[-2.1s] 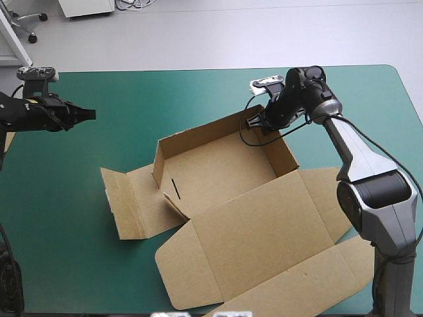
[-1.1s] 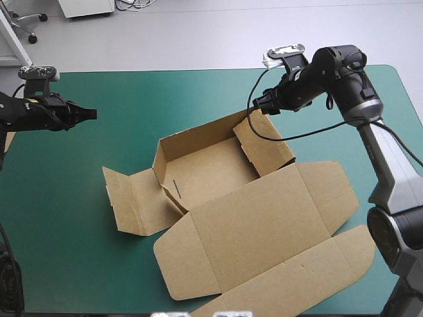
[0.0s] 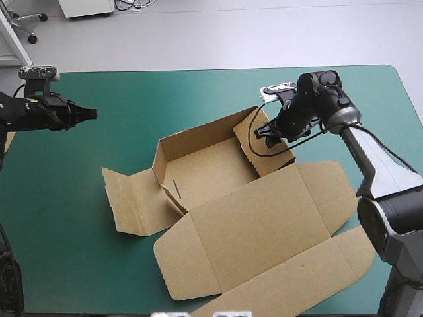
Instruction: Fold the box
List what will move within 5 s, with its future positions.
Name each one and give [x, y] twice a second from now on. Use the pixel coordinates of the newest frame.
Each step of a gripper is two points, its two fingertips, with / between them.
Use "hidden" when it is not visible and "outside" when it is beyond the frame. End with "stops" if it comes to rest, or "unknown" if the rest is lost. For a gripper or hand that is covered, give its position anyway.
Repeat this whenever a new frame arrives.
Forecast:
brown cardboard box: [241, 212] [240, 212] [233, 202] [235, 170] [217, 153] [206, 155] [219, 159] [227, 163] [232, 166] [235, 168] [235, 170]
left gripper: [97, 113]/[97, 116] [98, 113]/[98, 116] [97, 114]/[97, 117] [77, 116]/[77, 119] [50, 125]/[50, 127] [71, 131]/[71, 134] [126, 124]/[126, 126] [142, 118]/[142, 120] [147, 111]/[147, 114] [151, 106]/[151, 109] [161, 105]/[161, 109]
right gripper: [268, 148]/[288, 139] [273, 151]/[283, 147] [276, 139]/[281, 137] [302, 108]/[306, 107] [312, 99]/[316, 98] [297, 95]/[301, 94] [289, 94]/[293, 94] [285, 98]/[289, 97] [284, 101]/[288, 101] [283, 104]/[287, 103] [281, 106]/[285, 106]

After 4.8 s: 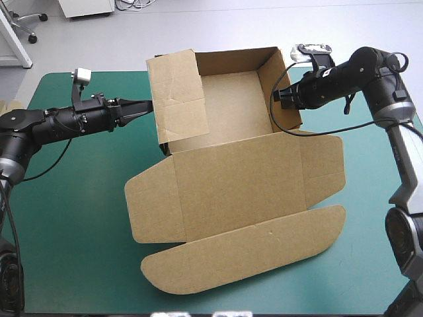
brown cardboard box: [235, 170] [235, 171] [233, 172] [227, 176] [219, 177] [211, 176] [205, 176] [199, 176] [201, 178] [208, 183] [209, 187]
left gripper: [155, 104]/[155, 107] [169, 107]/[169, 111] [179, 113]/[179, 117] [163, 121]/[162, 125] [157, 126]/[155, 129] [158, 128]/[153, 130] [156, 127]/[146, 127] [153, 125]/[138, 125] stops
right gripper: [282, 105]/[286, 104] [279, 108]/[283, 107] [276, 110]/[280, 110] [267, 115]/[271, 114] [261, 117]/[265, 116] [258, 118]/[262, 117] [256, 119]/[260, 119] [253, 120]/[257, 120] [255, 123]/[259, 122] [259, 125]/[262, 125] [259, 129]/[263, 128]

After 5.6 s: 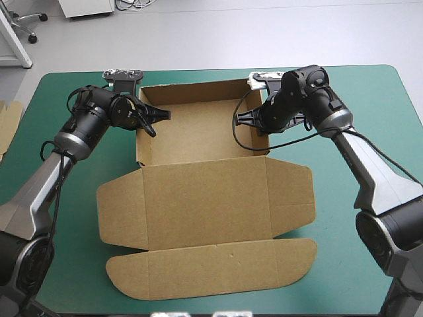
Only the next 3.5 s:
brown cardboard box: [206, 192] [209, 201] [212, 206] [211, 209] [211, 208] [214, 207] stops
left gripper: [153, 126]/[137, 126] [148, 137]/[143, 137] [153, 142]/[150, 142] [155, 146]/[152, 146] [155, 145]/[152, 145] [163, 151]/[147, 150] [167, 146]/[143, 143] [167, 135]/[142, 132]
right gripper: [257, 133]/[261, 133] [256, 141]/[260, 140] [258, 146]/[262, 145] [256, 150]/[260, 149] [256, 150]/[260, 149] [249, 151]/[264, 148] [246, 150]/[269, 146] [241, 129]/[266, 125]

